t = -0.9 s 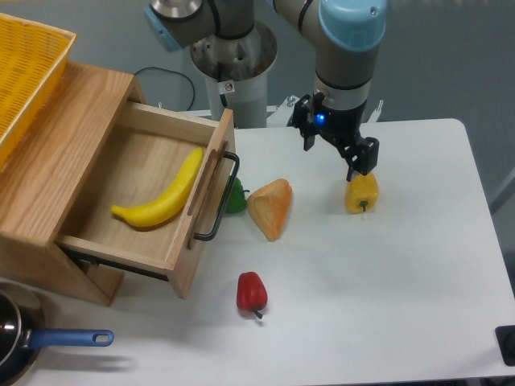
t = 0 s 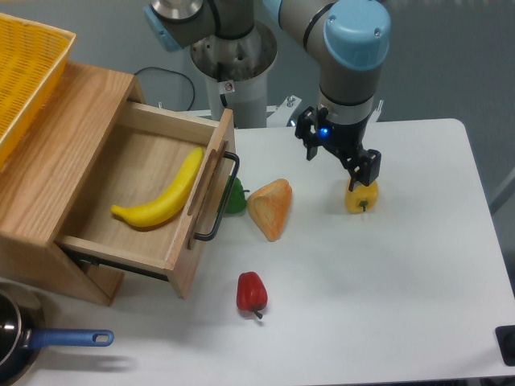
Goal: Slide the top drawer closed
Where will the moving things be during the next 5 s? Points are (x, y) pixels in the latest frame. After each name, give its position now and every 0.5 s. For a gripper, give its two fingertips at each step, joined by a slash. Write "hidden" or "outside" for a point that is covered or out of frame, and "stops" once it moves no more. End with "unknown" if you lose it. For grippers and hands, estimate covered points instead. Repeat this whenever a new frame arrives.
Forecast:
wooden drawer with black handle: (151, 195) (151, 195) (151, 195) (151, 195) (151, 195) (151, 195) (151, 195) (145, 194) (134, 192) (121, 188) (110, 186)
yellow banana: (166, 198) (166, 198) (166, 198) (166, 198) (166, 198) (166, 198) (165, 197) (160, 196) (150, 194) (138, 191) (127, 188)
gripper: (351, 185)/(312, 157) (358, 193)/(317, 169) (363, 193)/(315, 179) (334, 200)/(286, 191) (312, 203)/(263, 190) (296, 208)/(248, 194) (285, 211)/(236, 196) (277, 210)/(229, 197) (264, 211)/(216, 197) (251, 211)/(203, 196) (239, 211)/(191, 195)

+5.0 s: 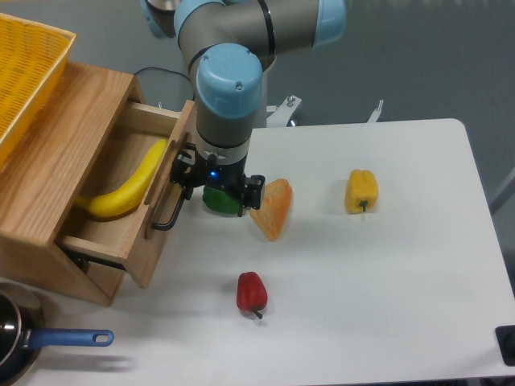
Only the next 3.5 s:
wooden drawer with black handle: (110, 186) (97, 183) (85, 180) (74, 177) (63, 174) (55, 172) (49, 170) (49, 170)
yellow banana: (127, 188) (115, 185) (104, 182) (93, 179) hidden hidden hidden hidden
gripper: (239, 211)/(191, 195) (223, 212)/(176, 195) (210, 211)/(163, 193) (200, 210)/(154, 191) (188, 209)/(141, 189) (178, 207)/(133, 187) (172, 205)/(127, 184) (191, 211)/(144, 191)

